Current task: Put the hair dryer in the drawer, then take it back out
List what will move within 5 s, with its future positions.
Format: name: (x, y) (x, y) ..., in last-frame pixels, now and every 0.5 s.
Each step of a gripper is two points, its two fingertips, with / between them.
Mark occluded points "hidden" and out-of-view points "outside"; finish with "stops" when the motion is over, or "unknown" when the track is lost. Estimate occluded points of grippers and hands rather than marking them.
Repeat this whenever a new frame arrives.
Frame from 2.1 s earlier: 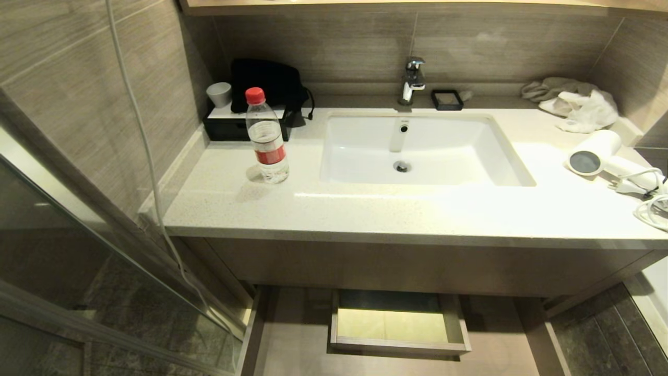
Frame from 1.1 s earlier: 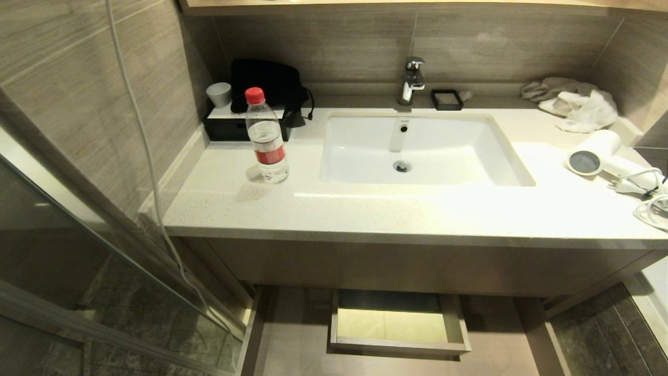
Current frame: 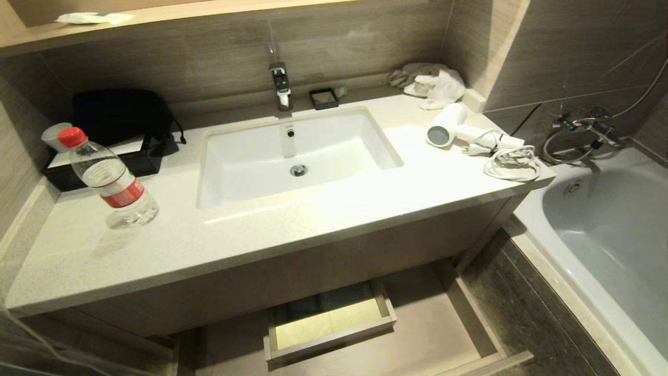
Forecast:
white hair dryer: (476, 139) (476, 139) (476, 139) (476, 139) (476, 139) (477, 141) (481, 147) (484, 153) (488, 156) (495, 163) (501, 172)

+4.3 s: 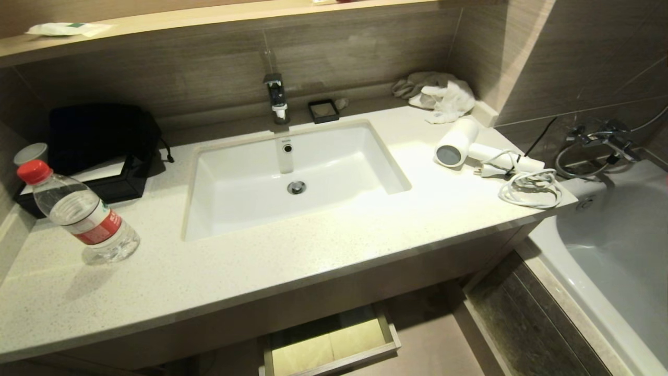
white hair dryer: (491, 158) (499, 170) (501, 172) (501, 172) (501, 172) (501, 172) (498, 176) (492, 184) (487, 192) (484, 197) (484, 197)

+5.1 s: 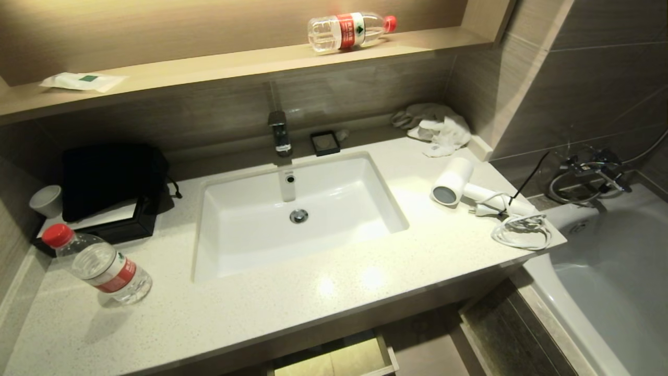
robot's right gripper: outside outside outside (579, 125)/(580, 125) (574, 185)/(574, 184) (553, 198)/(554, 196) (515, 205)/(526, 183) (492, 204)/(507, 176) (481, 206)/(495, 176) (473, 207)/(488, 176) (466, 208)/(482, 177)

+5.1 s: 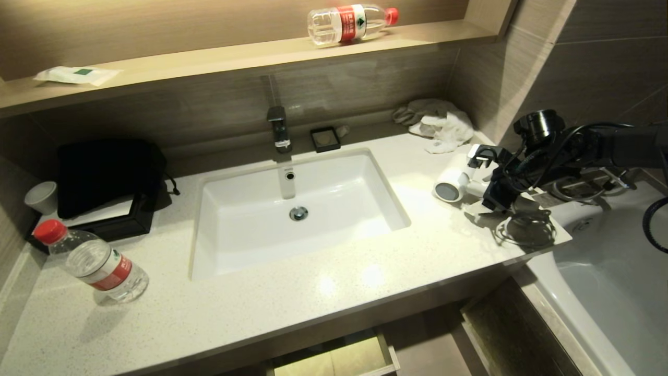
white hair dryer: (487, 196) (487, 196) (486, 196) (491, 192) (500, 185) (517, 182) (544, 189) (576, 221) (612, 269) (635, 303) (644, 322)
robot's right gripper: (466, 208)/(482, 177) (467, 203)/(478, 182) (470, 195)/(476, 184) (474, 190)/(480, 179) (482, 183)/(488, 172) (496, 177)/(502, 165) (518, 184)/(527, 172) (559, 211)/(568, 197) (610, 284)/(619, 266) (638, 335)/(650, 315) (660, 356)/outside

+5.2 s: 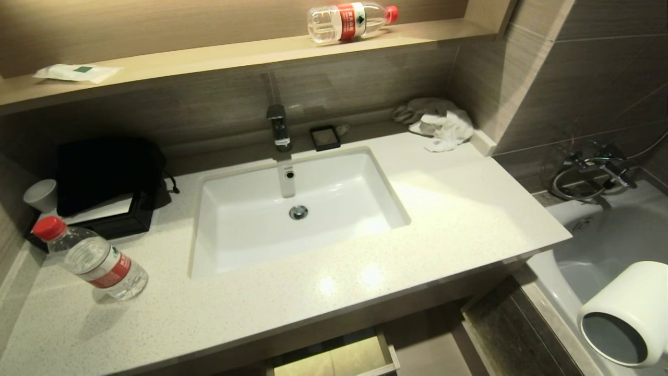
white hair dryer: (647, 330) (649, 336) (649, 343) (649, 348) (649, 351) (649, 353) (648, 357) (647, 360) stops
robot's right gripper: (666, 368)/outside outside outside outside outside outside outside outside outside stops

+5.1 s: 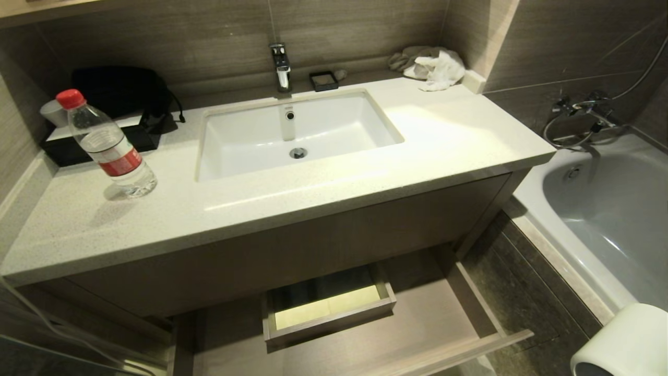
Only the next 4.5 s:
white hair dryer: (645, 364) (644, 366) (643, 368) (643, 368) (642, 370) (628, 358) (589, 315) (549, 273) (508, 258) (480, 259)
robot's right gripper: outside outside outside outside outside outside (623, 360)/(636, 340) (538, 273)/(549, 261) (479, 251)/(488, 242) (461, 253)/(469, 245)

